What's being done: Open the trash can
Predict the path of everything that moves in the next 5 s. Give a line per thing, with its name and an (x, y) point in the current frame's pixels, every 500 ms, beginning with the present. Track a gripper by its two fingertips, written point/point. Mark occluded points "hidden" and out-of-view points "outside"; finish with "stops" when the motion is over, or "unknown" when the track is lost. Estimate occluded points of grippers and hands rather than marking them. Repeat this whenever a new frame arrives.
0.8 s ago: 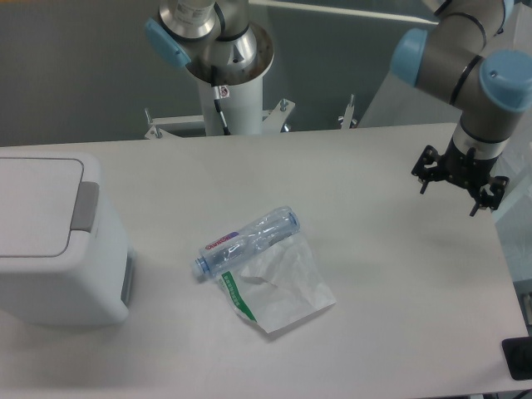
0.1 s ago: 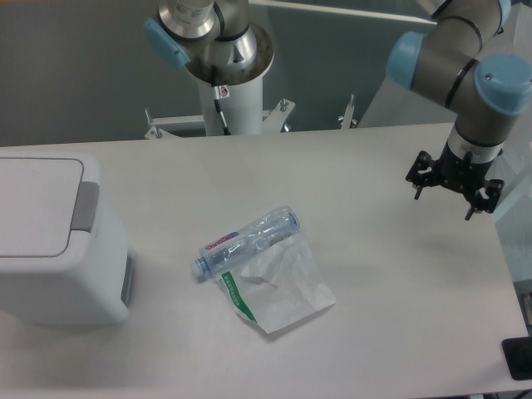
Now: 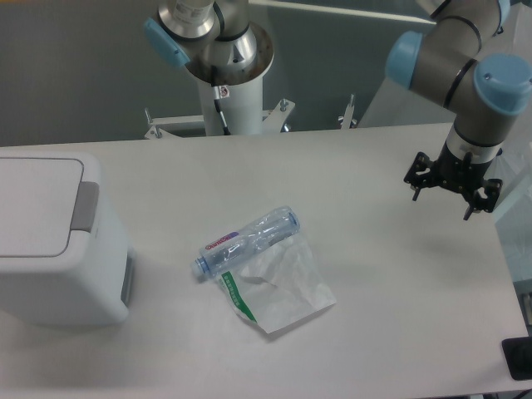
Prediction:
gripper: (470, 215)/(421, 199) (436, 233)/(385, 223) (378, 241)/(325, 234) (320, 247)/(263, 240) (218, 246)/(157, 235) (163, 227)/(100, 215) (159, 221)/(98, 208) (159, 227)/(98, 214) (159, 227)/(98, 214) (189, 226)/(126, 215) (311, 224)/(253, 214)

